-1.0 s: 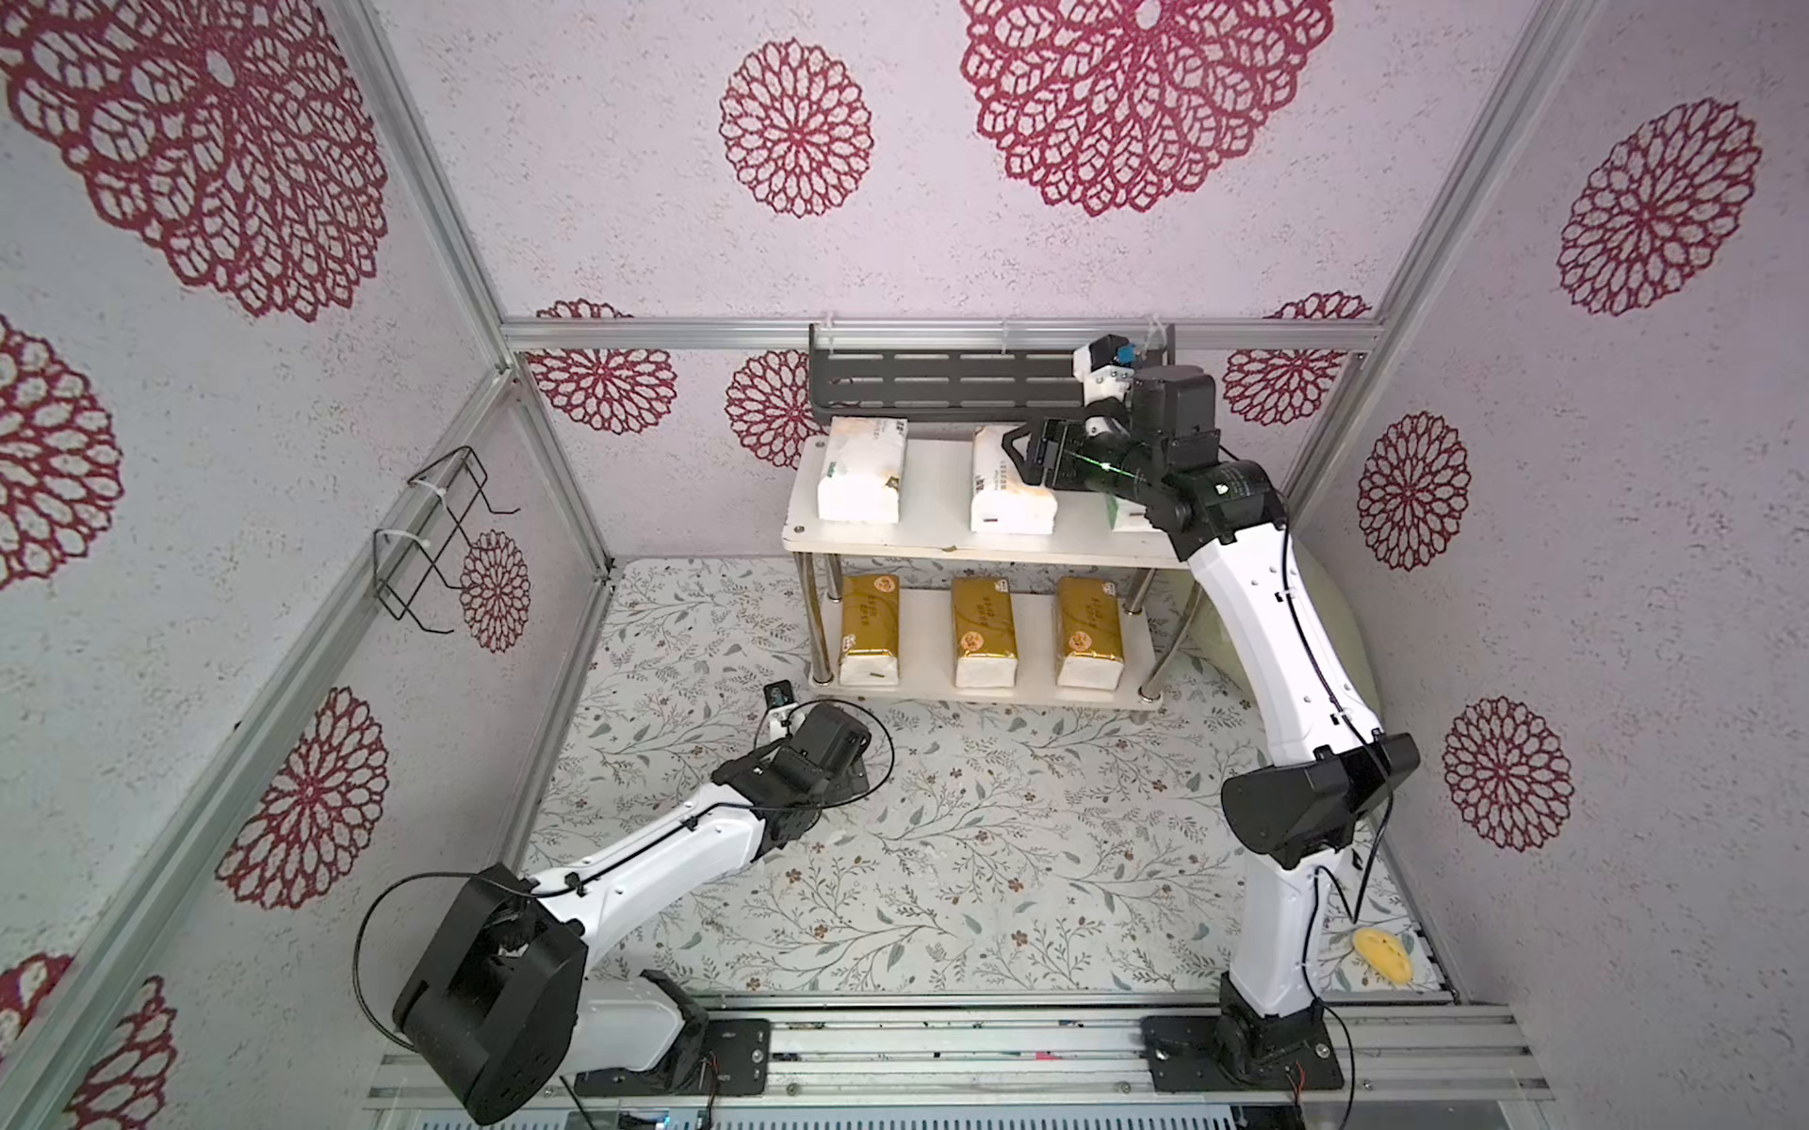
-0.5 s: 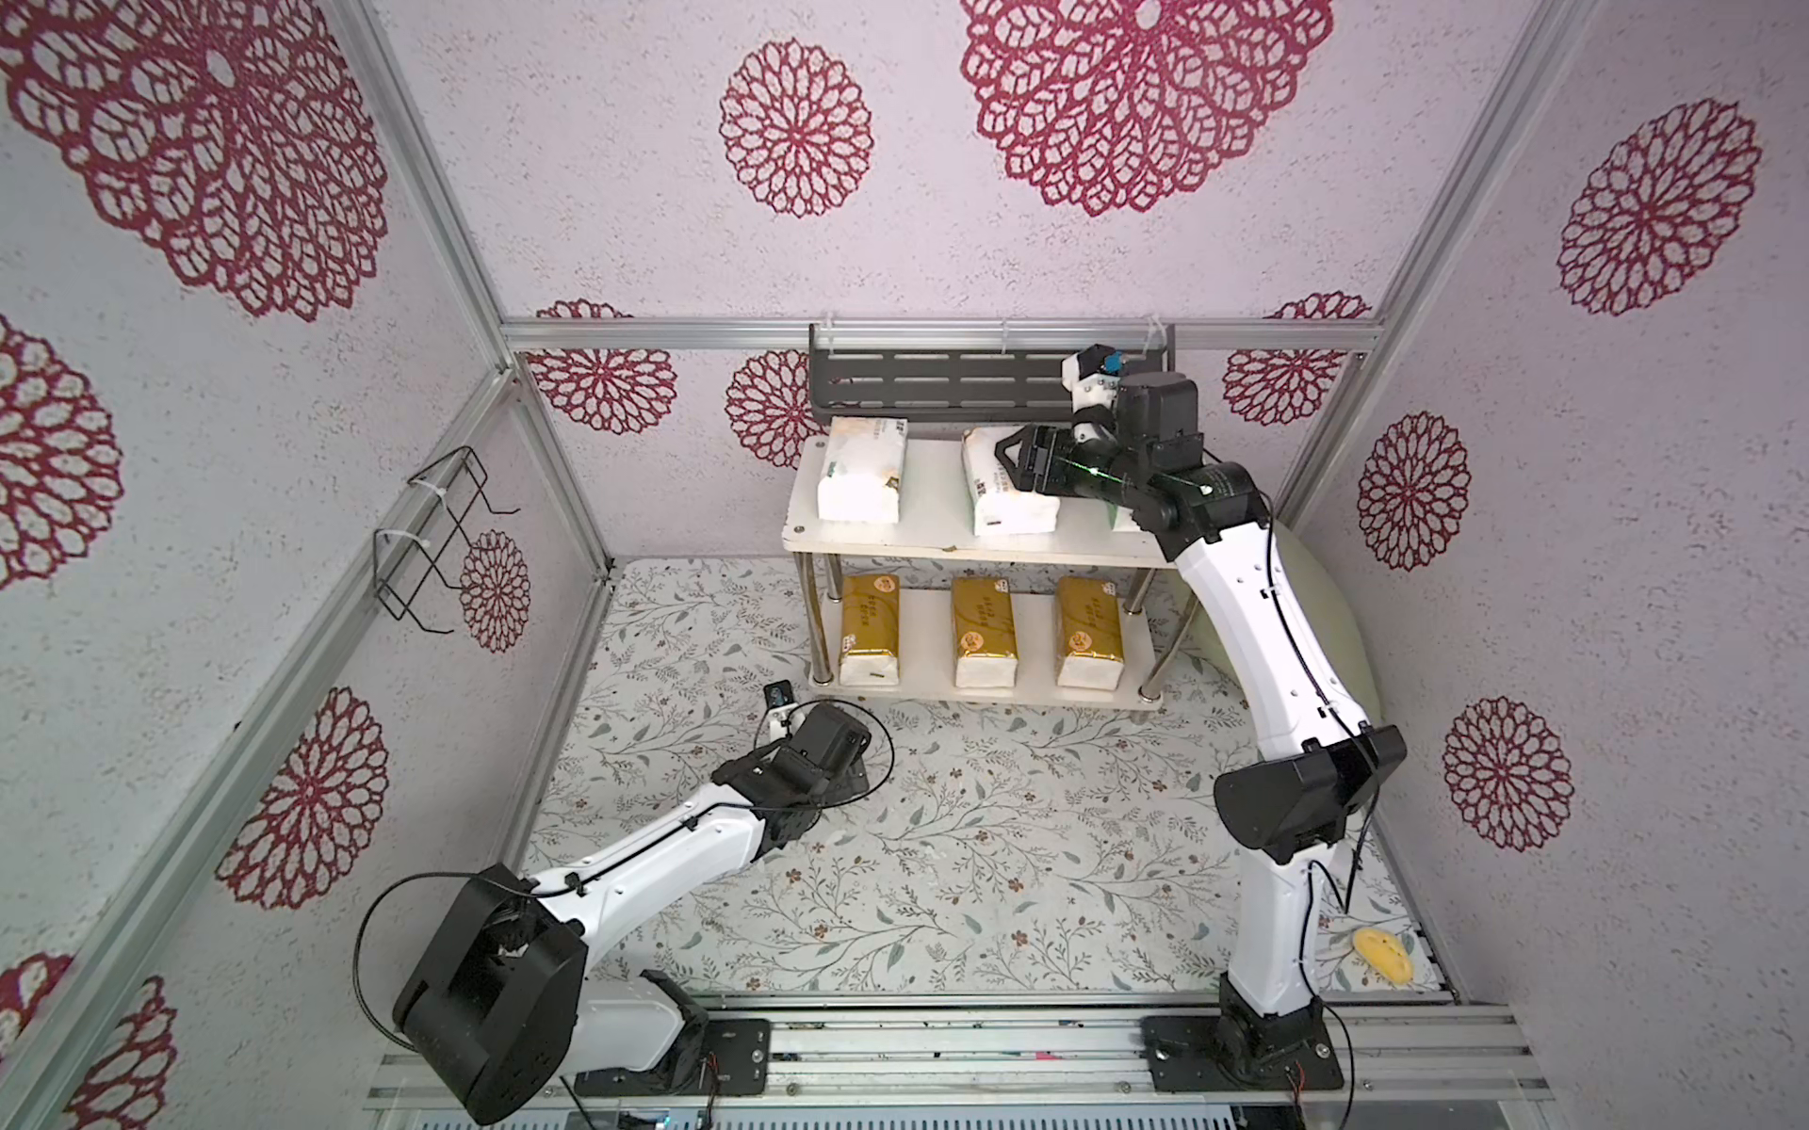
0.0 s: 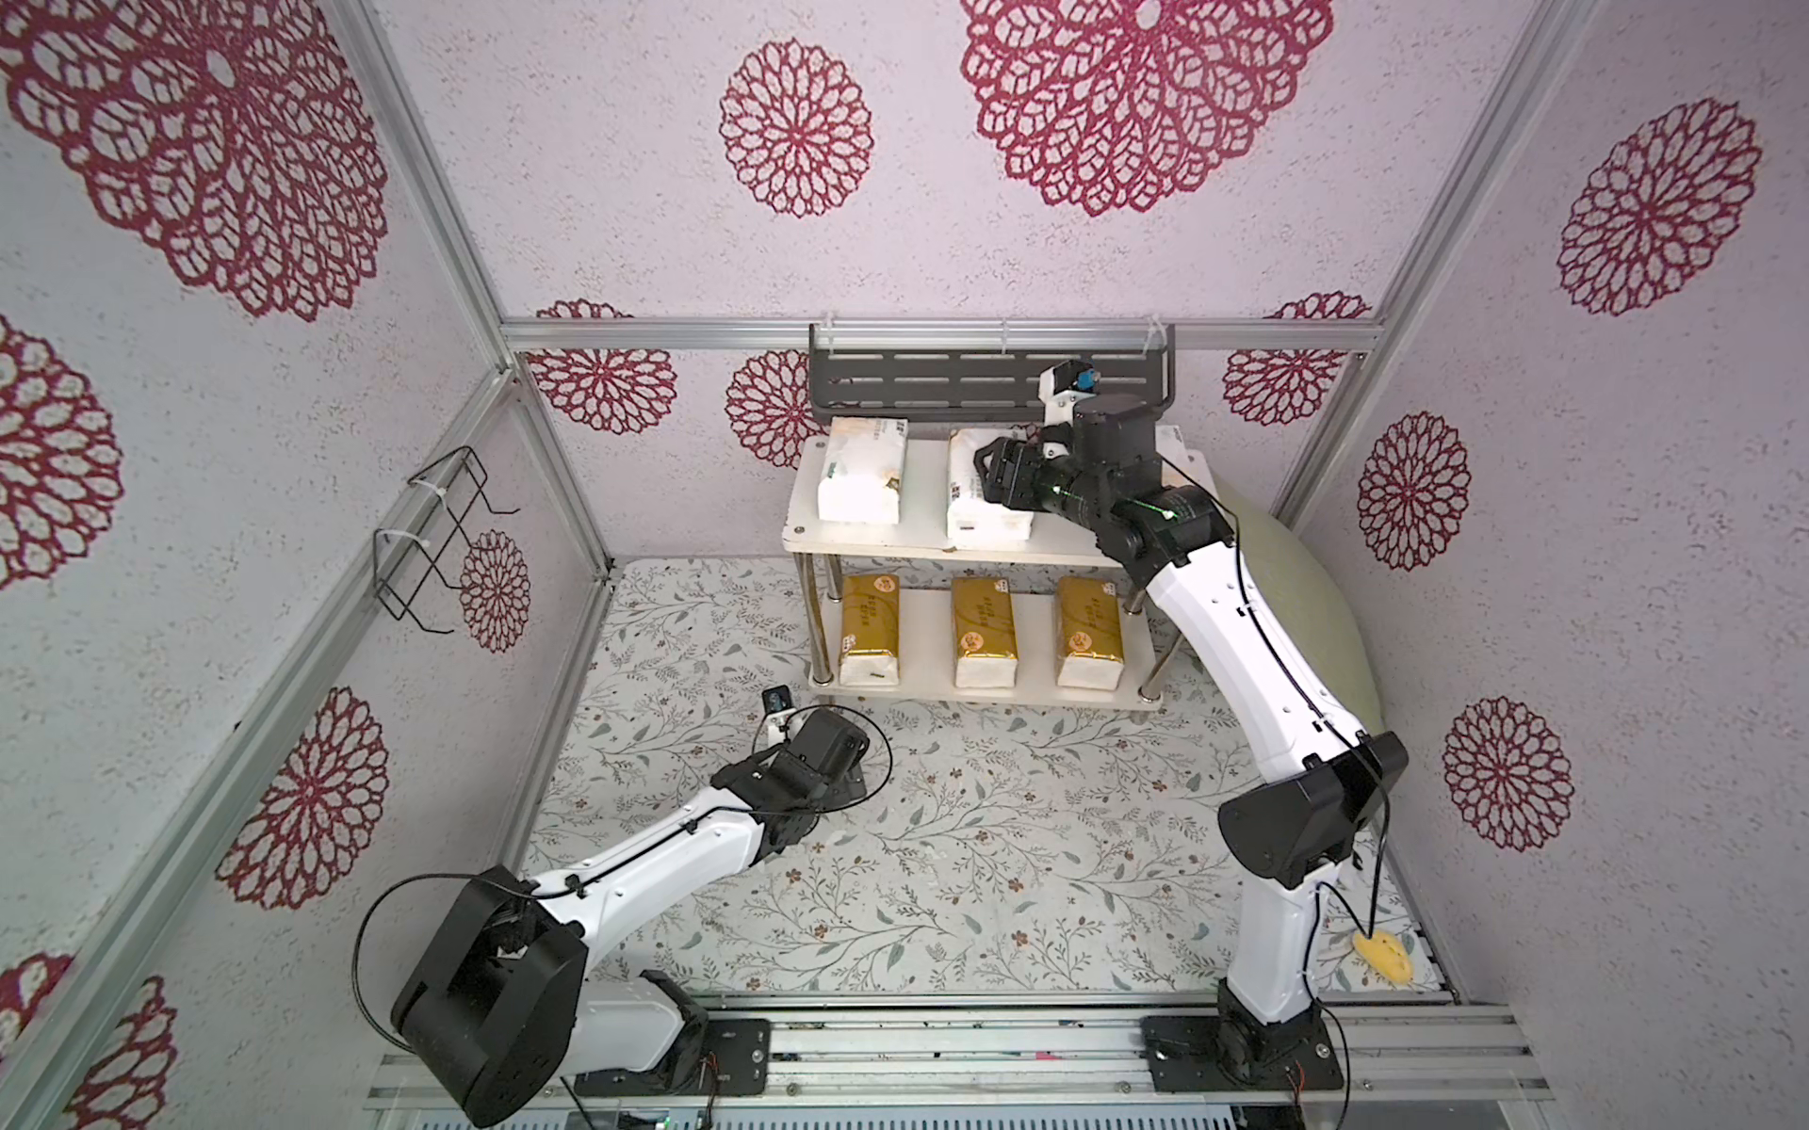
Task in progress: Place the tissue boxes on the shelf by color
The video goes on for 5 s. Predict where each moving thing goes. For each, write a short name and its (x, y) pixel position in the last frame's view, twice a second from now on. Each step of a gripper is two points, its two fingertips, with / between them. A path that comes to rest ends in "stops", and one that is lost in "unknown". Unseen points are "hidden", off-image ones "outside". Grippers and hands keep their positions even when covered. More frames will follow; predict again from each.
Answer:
robot's left gripper: (773, 784)/(844, 764) (771, 785)/(842, 765) (771, 785)/(842, 765) (771, 785)/(842, 765) (771, 785)/(842, 765) (771, 785)/(842, 765) (771, 785)/(842, 764) (762, 774)/(834, 752) (739, 743)/(812, 719) (614, 732)/(681, 686) (590, 722)/(658, 683)
robot's right gripper: (978, 456)/(1031, 462) (984, 451)/(1037, 458) (1002, 447)/(1054, 456) (995, 447)/(1047, 454) (993, 447)/(1048, 454) (990, 444)/(1048, 450) (996, 431)/(1060, 434) (1054, 499)/(1128, 492) (1052, 686)/(1119, 675) (1128, 733)/(1202, 737) (1169, 727)/(1245, 739)

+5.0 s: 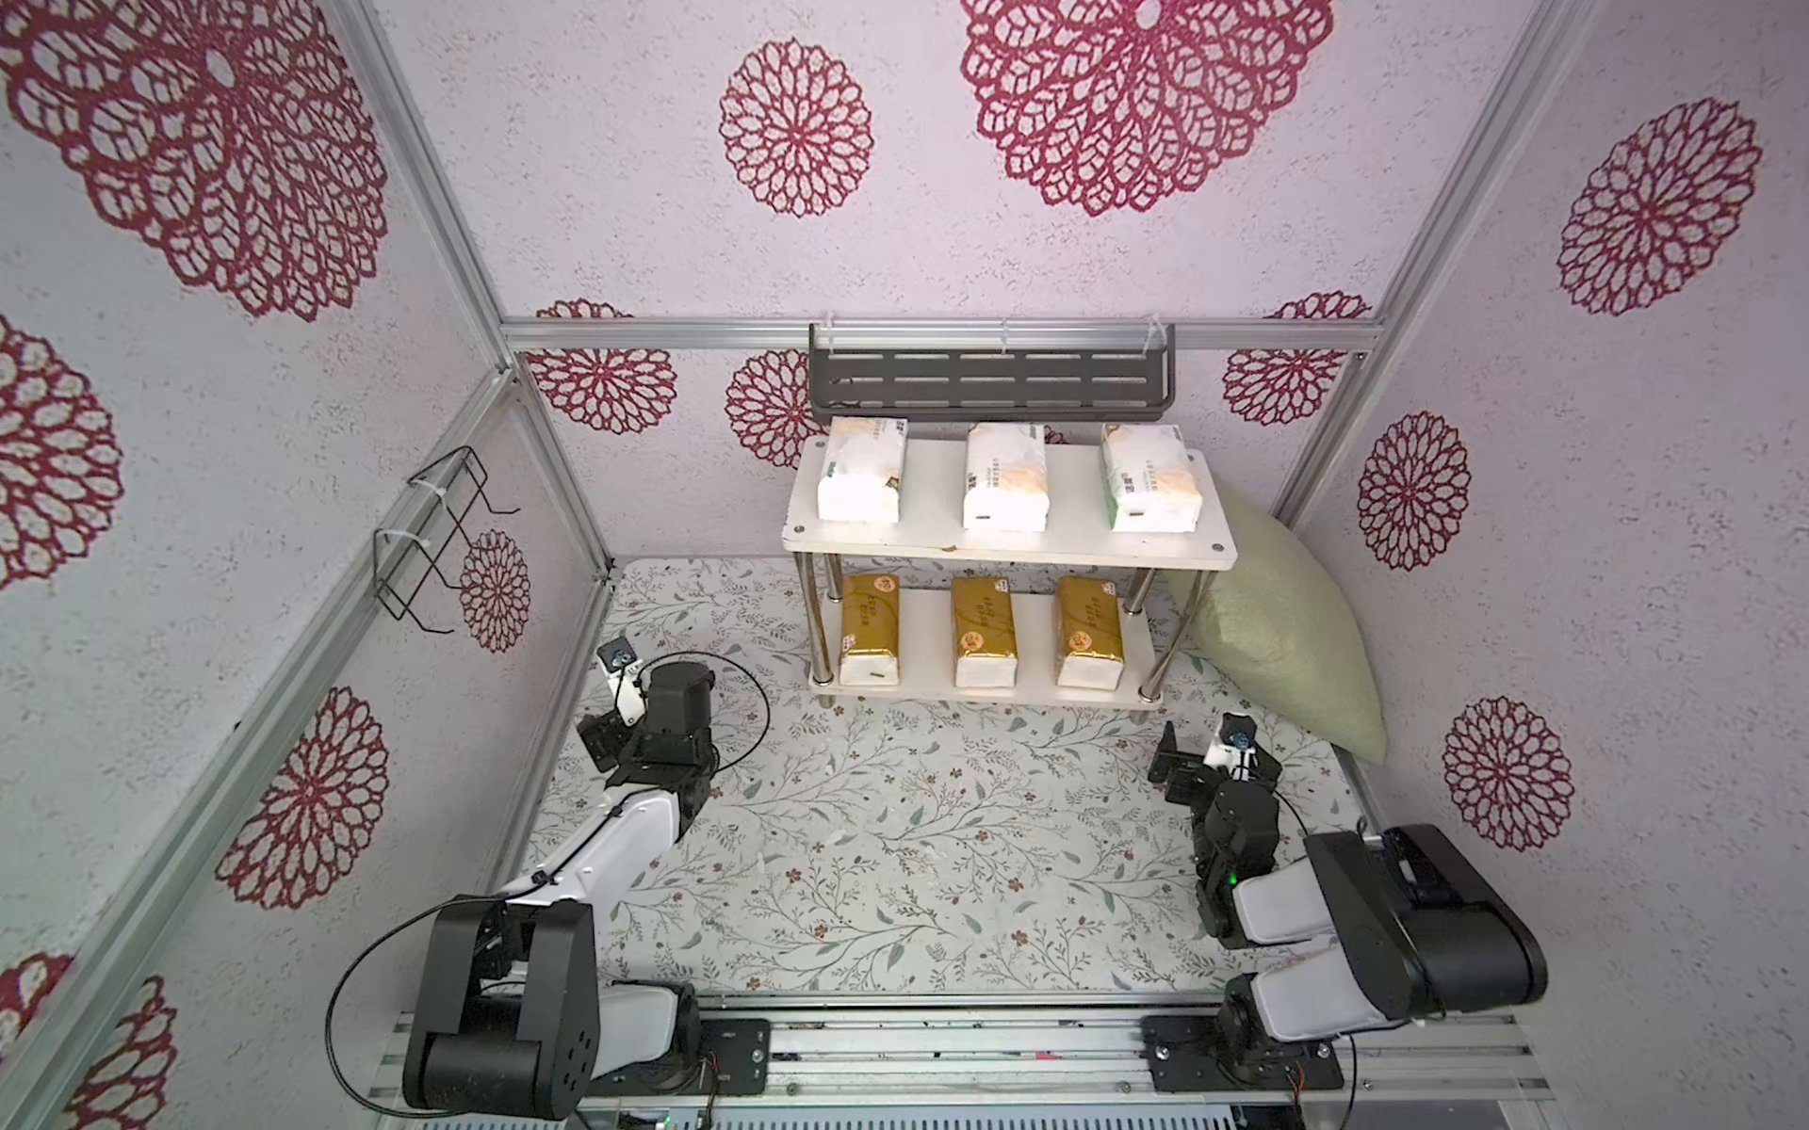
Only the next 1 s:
robot's left gripper: (590, 722)/(658, 683) (601, 732)/(668, 704) (626, 704)/(696, 687)

